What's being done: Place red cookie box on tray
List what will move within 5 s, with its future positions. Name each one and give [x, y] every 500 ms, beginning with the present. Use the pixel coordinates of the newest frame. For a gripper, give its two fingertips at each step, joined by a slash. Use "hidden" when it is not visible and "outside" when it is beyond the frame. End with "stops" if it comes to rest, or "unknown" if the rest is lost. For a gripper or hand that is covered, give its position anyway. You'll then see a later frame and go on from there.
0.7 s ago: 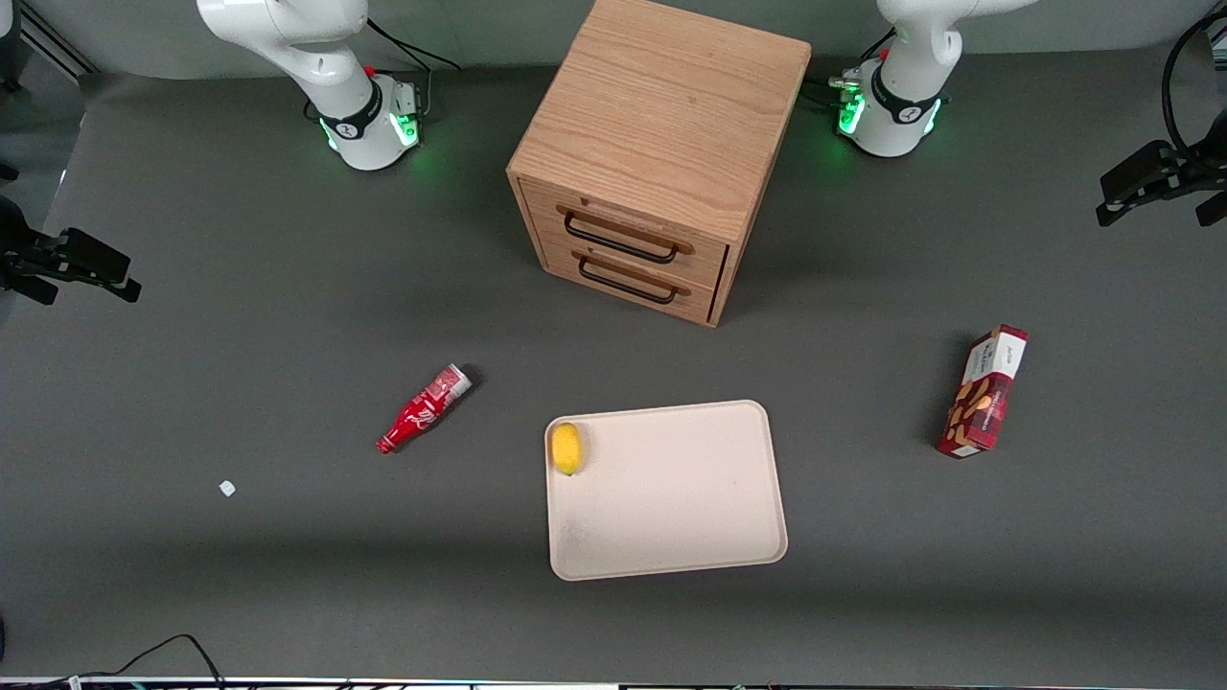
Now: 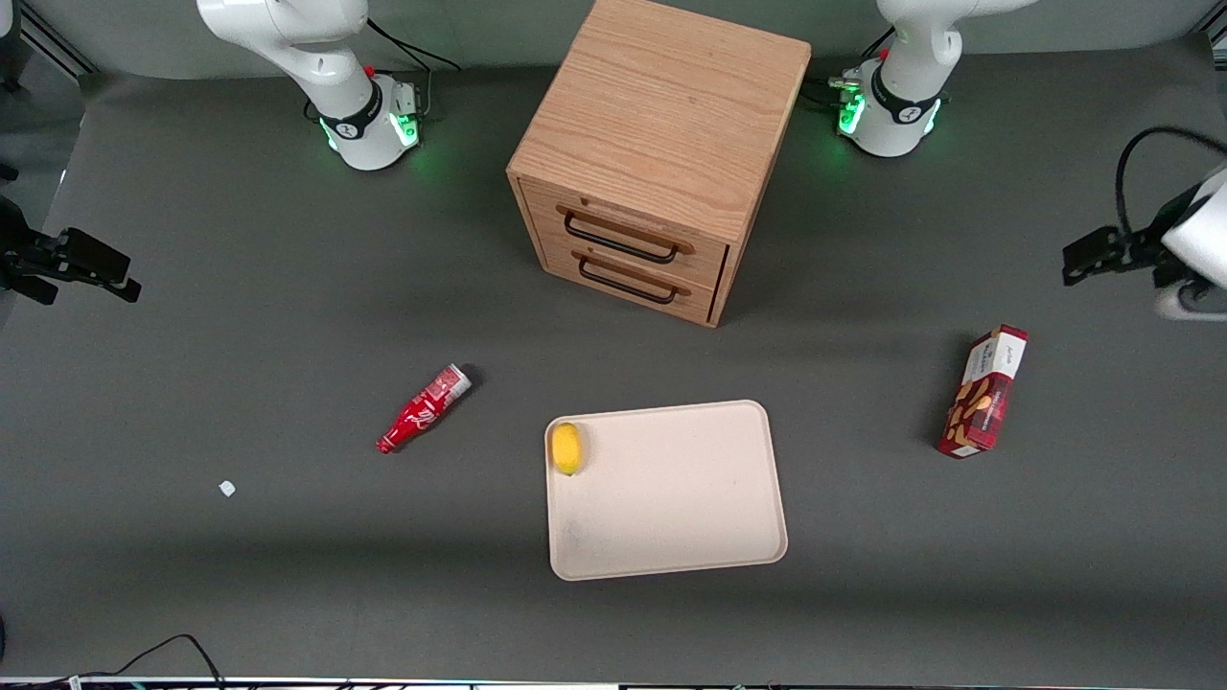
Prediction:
red cookie box: [984, 391] [984, 391] [984, 391] [984, 391] [984, 391] [984, 390] [976, 392] [916, 416] [857, 440] [800, 462] [770, 466]
gripper: [1068, 278]/[1152, 279] [1026, 339]/[1098, 350] [987, 375]/[1049, 390] [963, 386]/[1019, 403] [960, 386]/[1010, 402] [975, 393]/[986, 397] [980, 391]/[989, 394] [1006, 394]/[1018, 396] [905, 420]/[917, 420] [790, 467]/[801, 466] [763, 471]/[773, 470]

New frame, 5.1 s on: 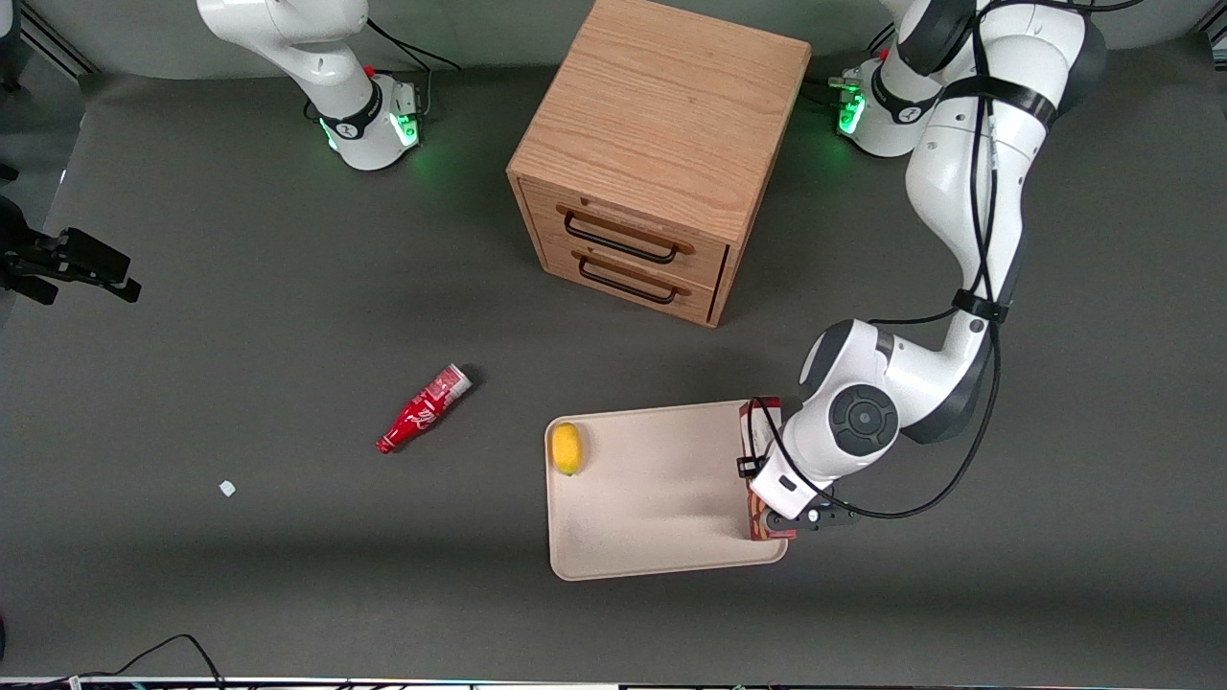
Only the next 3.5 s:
gripper: [761, 474]/[770, 473] [757, 476]/[767, 475] [739, 483]/[780, 479] [731, 491]/[785, 486] [789, 477]/[853, 468] [974, 367]/[1049, 363] [1064, 285]/[1145, 281] unknown

